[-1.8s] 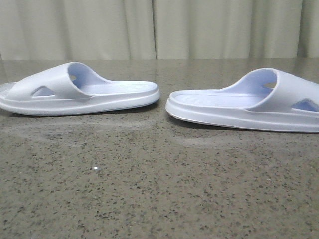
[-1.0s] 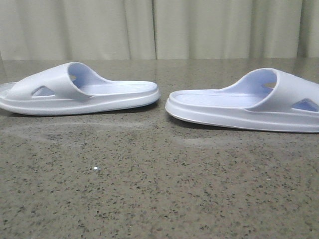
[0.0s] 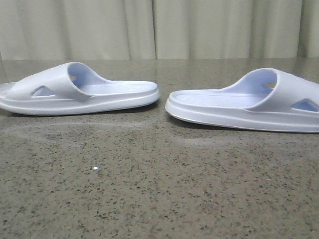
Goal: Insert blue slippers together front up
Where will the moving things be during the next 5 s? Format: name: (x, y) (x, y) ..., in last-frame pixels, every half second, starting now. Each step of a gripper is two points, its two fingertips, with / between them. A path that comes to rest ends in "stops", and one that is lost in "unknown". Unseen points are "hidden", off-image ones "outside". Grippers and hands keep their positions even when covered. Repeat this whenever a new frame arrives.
left gripper: outside outside outside outside outside outside (10, 68)/(0, 97) (13, 76)/(0, 101) (14, 81)/(0, 104) (17, 83)/(1, 103) (21, 85)/(8, 103)

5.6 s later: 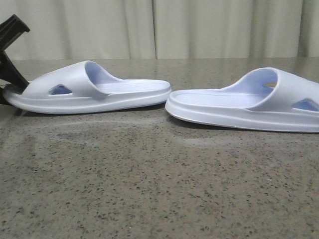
pale blue slipper: (87, 91) (89, 84) (87, 45) (97, 9) (100, 3) stops
pale blue slipper: (253, 104) (253, 104) (253, 104) (253, 104) (253, 104) (253, 104) (253, 104) (253, 104) (253, 104) (246, 104) (246, 87)
left gripper: (27, 88)/(15, 103) (29, 77)/(18, 87) (20, 18)/(9, 29) outside outside outside outside outside outside outside outside

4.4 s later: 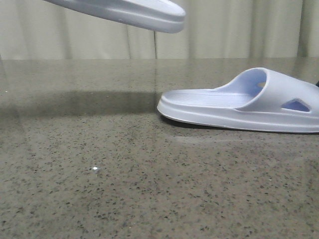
pale blue slipper: (98, 2) (98, 2) (99, 1) (106, 0) hidden hidden hidden hidden (199, 0) (172, 2) (154, 2)
pale blue slipper: (247, 104) (243, 102) (257, 31) hidden hidden hidden hidden hidden hidden hidden hidden

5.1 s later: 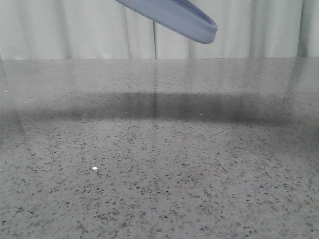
pale blue slipper: (154, 2) (147, 4) (176, 3) (176, 9) (152, 19) (142, 37) (136, 57) (133, 73) (134, 85) (135, 96) (135, 99)
pale blue slipper: hidden hidden hidden (229, 0) (223, 2) (218, 20) (212, 41) (209, 58) (207, 67) (206, 76) (203, 76)
left gripper: outside outside outside (97, 0)/(84, 0) (86, 0)/(70, 2) (80, 11)/(63, 15) (75, 24)/(58, 32) (72, 36)/(54, 49) (74, 48)/(52, 68) (75, 59)/(49, 87) (62, 66)/(31, 93)

